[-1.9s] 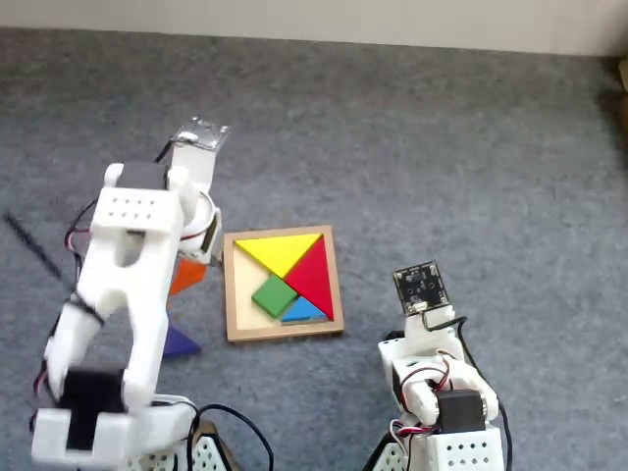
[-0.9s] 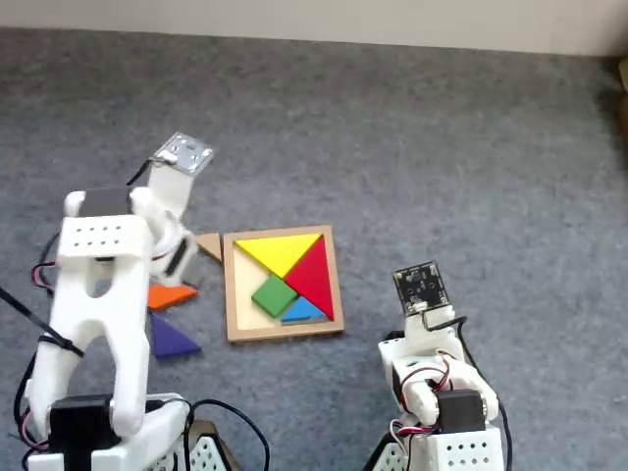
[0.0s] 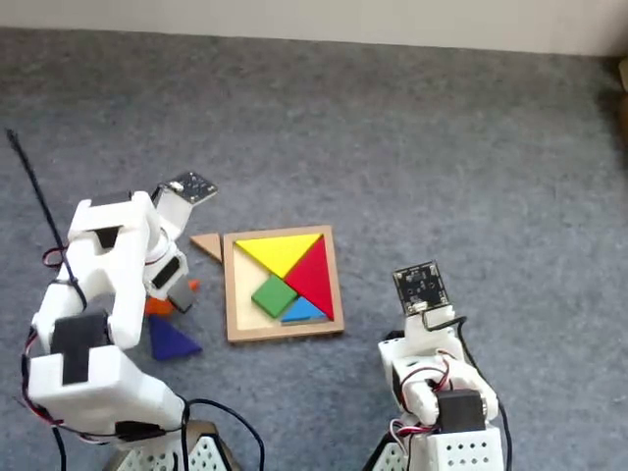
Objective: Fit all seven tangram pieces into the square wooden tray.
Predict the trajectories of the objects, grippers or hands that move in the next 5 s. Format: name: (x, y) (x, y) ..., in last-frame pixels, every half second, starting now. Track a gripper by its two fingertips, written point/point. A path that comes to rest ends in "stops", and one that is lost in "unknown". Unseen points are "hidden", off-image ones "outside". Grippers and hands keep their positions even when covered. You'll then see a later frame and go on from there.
orange parallelogram: (170, 297) (171, 295) (167, 294) (165, 292) (171, 284) (192, 273) (239, 270) (247, 288) stops
left gripper: (155, 288)/(185, 311) (159, 286)/(182, 305) (158, 283)/(184, 304) (157, 282)/(186, 302) (162, 275)/(188, 291) (184, 262)/(207, 272) (232, 265)/(255, 278) (235, 273)/(264, 284) (220, 270)/(246, 276) (217, 265)/(244, 271) (232, 274)/(266, 292)

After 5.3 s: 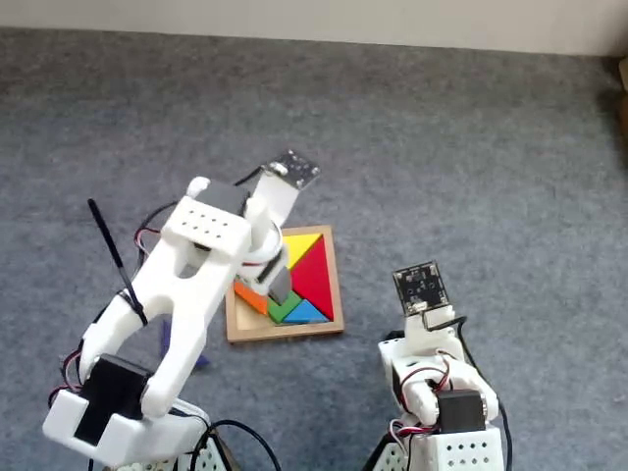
orange parallelogram: (250, 291) (246, 287) (240, 277) (236, 275) (231, 275) (225, 275) (220, 278) (219, 278) (215, 279) (224, 278) (237, 276)
green square: (281, 300) (276, 294) (267, 288) (265, 288) (263, 289) stops
left gripper: (241, 280)/(280, 304) (235, 295)/(272, 318) (230, 291)/(263, 308) (222, 286)/(251, 296) (218, 284)/(244, 293) (215, 282)/(241, 292) (209, 270)/(239, 280) (200, 261)/(234, 273) (199, 267)/(232, 287) (212, 266)/(239, 284) (225, 264)/(261, 283)

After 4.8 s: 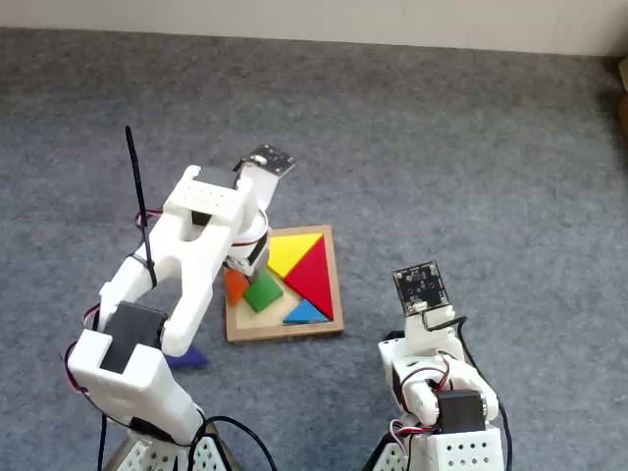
orange parallelogram: (235, 276) (238, 276) (238, 275) (242, 276) (259, 290) (260, 292) (259, 285) (249, 277) (232, 270) (236, 272) (241, 273)
green square: (260, 290) (260, 291) (260, 291) (263, 297) (269, 309) (269, 310) (265, 298) (261, 291) stops
left gripper: (225, 265)/(252, 282) (225, 265)/(269, 286) (227, 275)/(268, 294) (235, 284)/(269, 301) (249, 287)/(276, 305) (248, 285)/(280, 304) (248, 279)/(277, 297) (239, 271)/(265, 287) (221, 263)/(249, 278) (229, 270)/(274, 286) (243, 277)/(267, 292)

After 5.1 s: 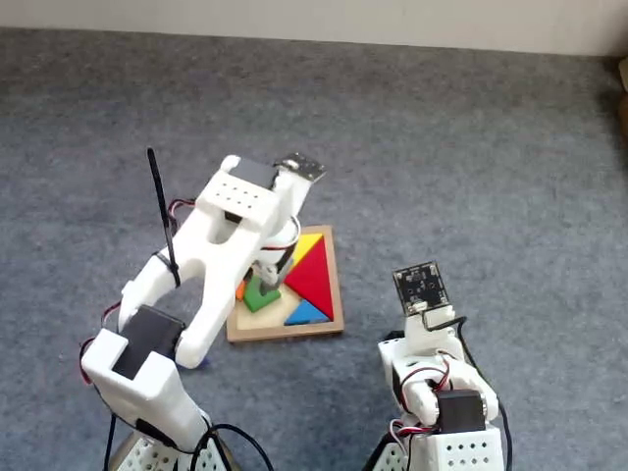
green square: (259, 291) (268, 295) (277, 299) (284, 302) stops
left gripper: (246, 278)/(264, 293) (260, 287)/(275, 300) (274, 296)/(286, 307) (280, 301)/(290, 311) (253, 291)/(264, 299) (237, 285)/(248, 292) (239, 282)/(251, 290) (234, 274)/(248, 281) (204, 257)/(218, 264) (187, 248)/(232, 246) (183, 250)/(237, 238)

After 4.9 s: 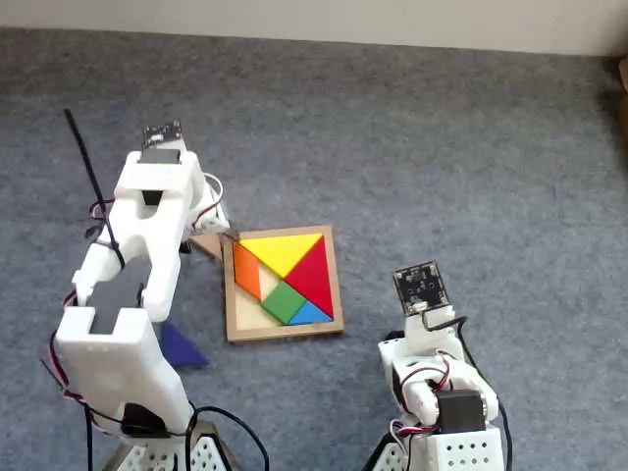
orange parallelogram: (247, 271) (247, 271) (248, 274) (248, 276) (248, 281) stops
small tan triangle: (209, 244) (209, 244) (206, 246) (203, 247) (197, 238) (212, 245) (246, 274) (256, 286) stops
left gripper: (184, 250)/(238, 239) (181, 248)/(233, 234) (184, 248)/(227, 242) (188, 248)/(222, 250) (185, 238)/(215, 243) (202, 245)/(230, 252) (235, 272)/(261, 284) (246, 281)/(276, 296) (247, 281)/(282, 297) (248, 277)/(284, 293) (236, 266)/(268, 279)

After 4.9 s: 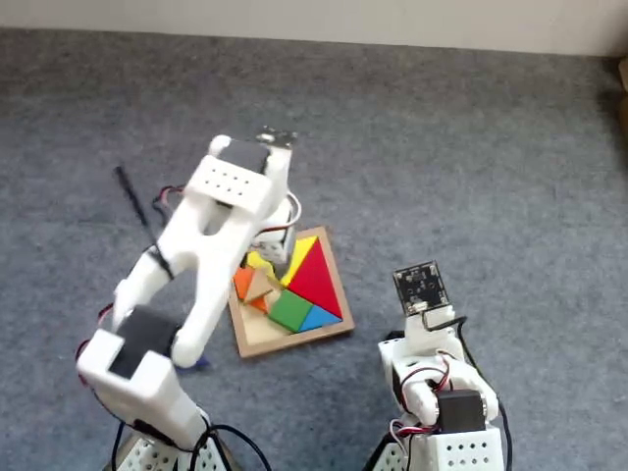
small tan triangle: (258, 287) (258, 287) (259, 288) (267, 292) stops
left gripper: (242, 263)/(280, 278) (213, 276)/(222, 283) (239, 287)/(248, 293) (255, 284)/(265, 289) (263, 283)/(274, 289) (271, 282)/(283, 289) (267, 284)/(278, 290) (255, 287)/(265, 293) (226, 267)/(238, 273) (168, 302)/(178, 310) (171, 304)/(182, 311)

